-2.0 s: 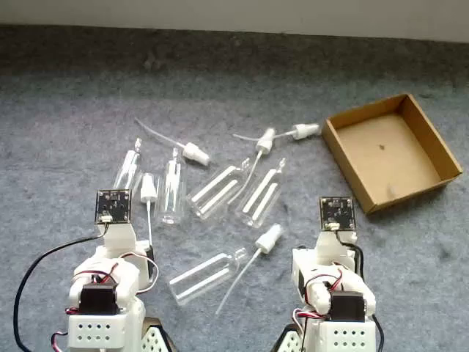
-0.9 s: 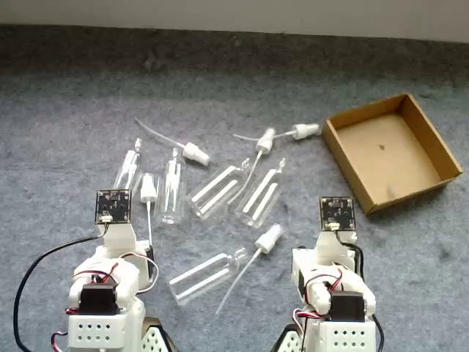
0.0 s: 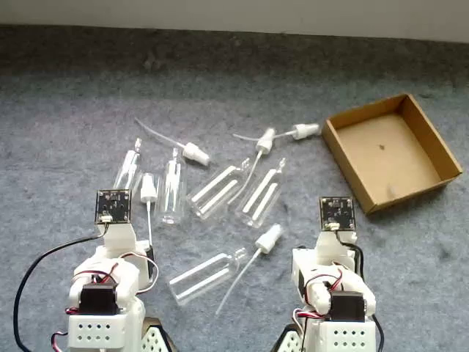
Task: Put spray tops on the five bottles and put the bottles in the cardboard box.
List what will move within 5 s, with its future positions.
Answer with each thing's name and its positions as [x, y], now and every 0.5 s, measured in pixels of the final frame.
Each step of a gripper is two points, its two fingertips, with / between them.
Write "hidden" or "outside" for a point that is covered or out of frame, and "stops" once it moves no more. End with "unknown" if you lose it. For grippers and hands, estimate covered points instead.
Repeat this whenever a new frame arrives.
white spray top with tube: [257, 254] [257, 254] [257, 254] [257, 254] [257, 254] [257, 254] [257, 254] [258, 255] [260, 257] [263, 259] [265, 261]
right gripper: [320, 254]/[328, 254] [320, 254]/[328, 254] [320, 254]/[328, 254] [332, 246]/[341, 246] [344, 239]/[354, 239] [345, 227]/[358, 226] [303, 195]/[321, 193] [269, 171]/[291, 168] [264, 175]/[290, 172] [259, 178]/[288, 176] [258, 184]/[290, 182]

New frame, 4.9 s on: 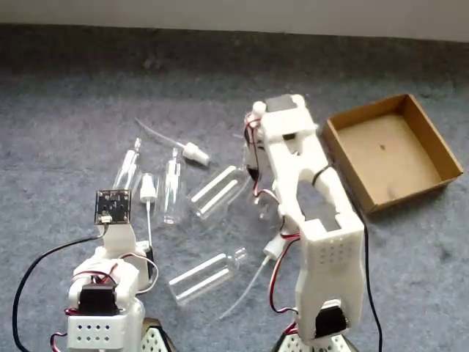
clear plastic bottle: [270, 189] hidden hidden hidden hidden hidden hidden hidden hidden hidden [322, 223]
right gripper: [255, 181]/[287, 180] [270, 197]/[303, 193] [285, 212]/[319, 206] [300, 228]/[336, 219] [301, 234]/[337, 221] [302, 239]/[339, 224] [301, 229]/[338, 215] [304, 233]/[340, 219] [306, 231]/[341, 216] [307, 230]/[341, 215] [309, 230]/[338, 218]

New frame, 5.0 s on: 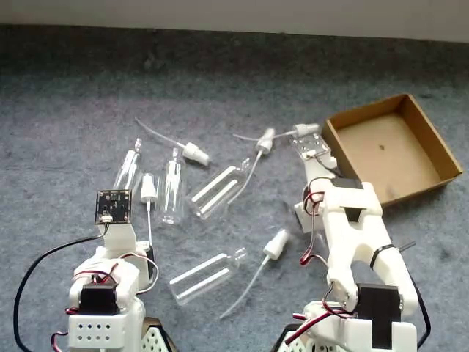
clear plastic bottle: [322, 223] [322, 214] [311, 199] [296, 198] [303, 204] [325, 201] [344, 203] [361, 207] [372, 208] [379, 209] [380, 209]
left gripper: [123, 248]/[132, 248] [123, 248]/[132, 248] [122, 246]/[131, 248] [121, 245]/[130, 248] [119, 239]/[130, 244] [116, 221]/[129, 229] [121, 204]/[140, 218] [169, 207]/[188, 226] [214, 219]/[237, 238] [246, 225]/[270, 243] [256, 232]/[279, 250]
right gripper: [309, 230]/[338, 218] [305, 218]/[336, 207] [293, 199]/[327, 191] [273, 191]/[314, 182] [275, 182]/[318, 175] [299, 181]/[343, 180] [324, 179]/[367, 183] [345, 182]/[387, 189] [358, 182]/[399, 192] [368, 182]/[407, 194] [369, 182]/[407, 194]

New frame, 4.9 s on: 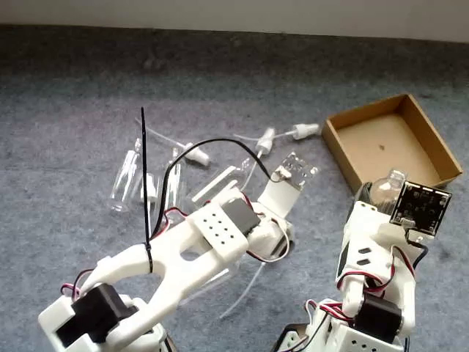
clear plastic bottle: [380, 209] [380, 209] [377, 213] [377, 210] [377, 204] [344, 193] [303, 180] [284, 178] [271, 178] [261, 178] [262, 179]
white spray top with tube: [265, 261] [265, 261] [262, 259] [260, 258] [264, 247] [231, 214] [208, 160] [211, 143] [219, 137] [228, 133] [242, 139]
left gripper: [255, 231]/[278, 249] [261, 238]/[283, 253] [266, 240]/[281, 251] [267, 239]/[280, 250] [269, 226]/[283, 237] [232, 196]/[253, 205] [199, 145]/[226, 156] [195, 129]/[227, 141] [198, 122]/[235, 135] [203, 118]/[243, 132] [223, 124]/[256, 138]
right gripper: [369, 182]/[407, 194] [369, 182]/[407, 194] [366, 187]/[404, 197] [367, 183]/[405, 194] [367, 178]/[404, 189] [327, 171]/[365, 177] [279, 158]/[316, 154] [260, 158]/[295, 148] [247, 162]/[282, 146] [236, 164]/[271, 144] [235, 165]/[271, 146]

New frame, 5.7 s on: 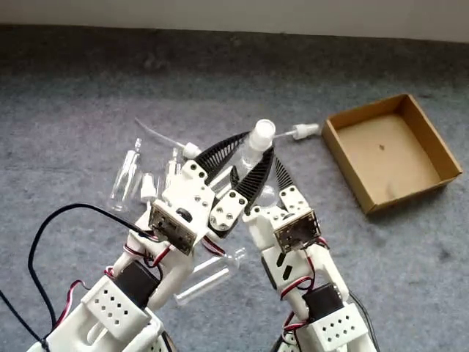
clear plastic bottle: [262, 180] [261, 180] [261, 180] [258, 183] [256, 186] [257, 186] [259, 188] [261, 192] [267, 194] [284, 193] [308, 193]
white spray top with tube: [260, 147] [256, 149] [253, 150] [255, 157] [257, 162] [259, 163] [261, 168] [265, 174] [272, 175] [288, 174] [312, 172]
left gripper: [250, 132]/[273, 146] [245, 136]/[269, 147] [241, 139]/[264, 148] [245, 145]/[267, 156] [248, 151]/[270, 163] [249, 153]/[272, 163] [251, 157]/[275, 169] [250, 160]/[284, 181] [236, 164]/[278, 189] [190, 166]/[225, 182] [128, 161]/[141, 161]
right gripper: [234, 166]/[271, 150] [233, 166]/[269, 149] [233, 166]/[266, 148] [233, 170]/[268, 156] [233, 174]/[270, 162] [235, 173]/[273, 162] [236, 178]/[275, 164] [239, 180]/[279, 168] [247, 178]/[285, 170] [265, 174]/[301, 169] [289, 170]/[325, 169]

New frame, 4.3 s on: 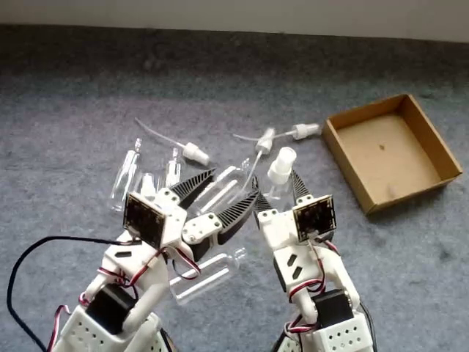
clear plastic bottle: [275, 193] [298, 193] [323, 188] [344, 163] [355, 130] [359, 112] [362, 112] [364, 111] [365, 113] [365, 118] [364, 122]
white spray top with tube: [278, 175] [302, 172] [329, 165] [356, 137] [368, 103] [371, 86] [372, 86] [374, 87] [375, 89] [377, 93] [377, 96]
left gripper: [215, 168]/[259, 191] [153, 163]/[175, 170] [126, 176]/[139, 175] [125, 193]/[139, 191] [127, 201]/[140, 198] stops
right gripper: [255, 176]/[292, 169] [279, 172]/[316, 169] [304, 160]/[345, 161] [329, 134]/[369, 138] [342, 105]/[378, 111] [346, 89]/[380, 96] [349, 90]/[381, 97] [351, 92]/[382, 98] [352, 95]/[383, 101] [349, 101]/[385, 108] [348, 104]/[386, 111]

